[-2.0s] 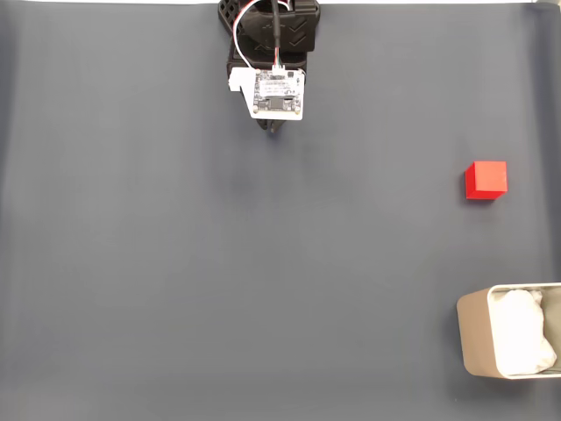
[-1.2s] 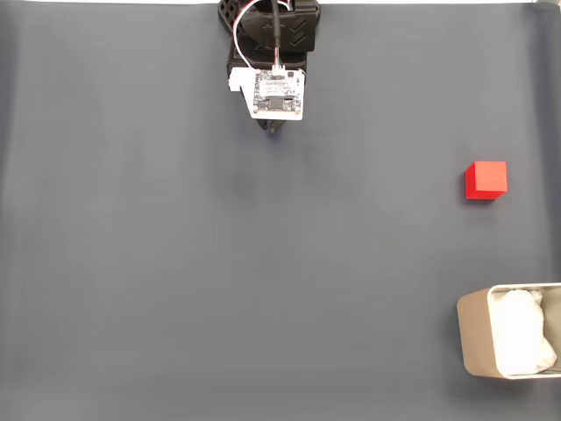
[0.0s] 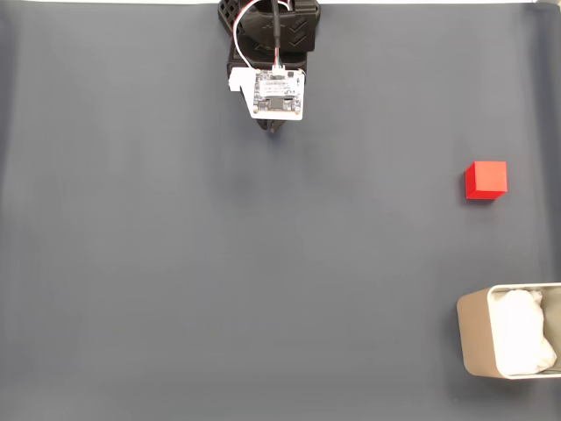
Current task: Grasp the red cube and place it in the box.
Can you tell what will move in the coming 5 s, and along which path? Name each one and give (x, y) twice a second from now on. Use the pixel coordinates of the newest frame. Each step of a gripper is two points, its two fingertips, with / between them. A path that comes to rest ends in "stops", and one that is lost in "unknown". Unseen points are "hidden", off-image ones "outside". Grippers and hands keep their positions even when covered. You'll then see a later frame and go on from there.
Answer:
gripper: (289, 110)/(289, 110) (293, 130)/(293, 130) (307, 152)/(307, 152) (308, 150)/(308, 150) (306, 158)/(306, 158) (343, 163)/(343, 163) (389, 145)/(389, 145) (441, 127)/(445, 130) (464, 125)/(478, 132) (474, 144)/(510, 159) (472, 155)/(518, 176)

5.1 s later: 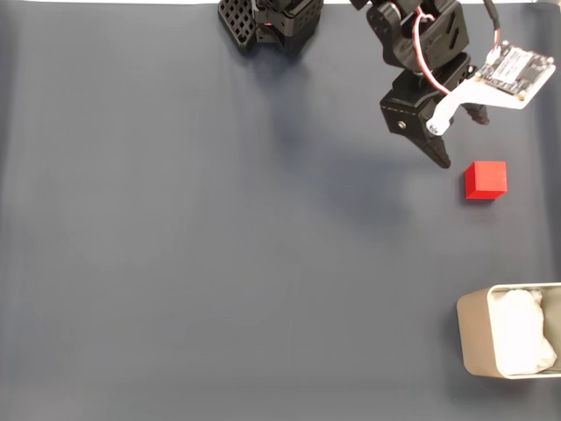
gripper: (469, 157)/(516, 178) (473, 169)/(522, 191) (487, 181)/(539, 200) (487, 180)/(540, 197) (494, 186)/(545, 207) (502, 194)/(552, 216) (501, 196)/(547, 221) (503, 194)/(549, 218) (502, 189)/(548, 213) (495, 187)/(540, 211) (493, 182)/(538, 206)

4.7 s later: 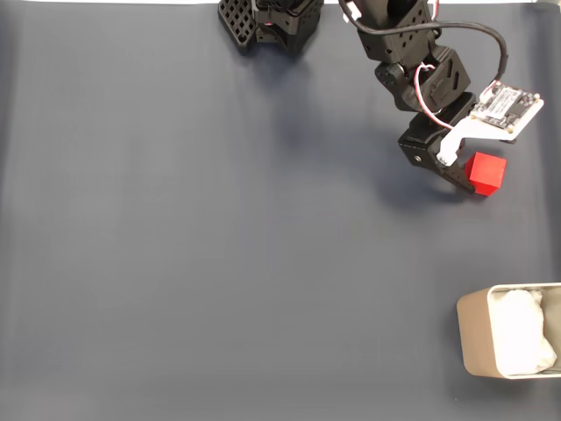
red cube: (484, 174) (483, 172) (482, 170) (482, 169) (487, 180) (500, 206) (512, 232) (524, 269) (536, 308) (537, 320) (535, 318)
gripper: (490, 184)/(535, 209) (496, 182)/(541, 206) (495, 178)/(538, 200) (492, 177)/(522, 192) (494, 177)/(513, 186) (500, 184)/(517, 192) (514, 227)/(532, 237) (533, 285)/(551, 298) (543, 312)/outside (547, 326)/outside (542, 323)/outside

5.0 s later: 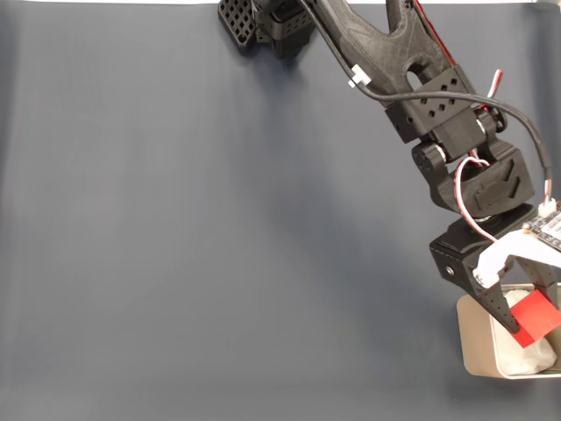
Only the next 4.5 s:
red cube: (535, 318) (539, 323) (522, 326) (505, 329) stops
gripper: (542, 323)/outside (548, 329)/outside (548, 327)/outside (534, 316)/outside (534, 315)/outside (540, 320)/outside (450, 294)/(450, 294) (327, 178)/(327, 178) (300, 146)/(300, 146) (292, 110)/(292, 110)

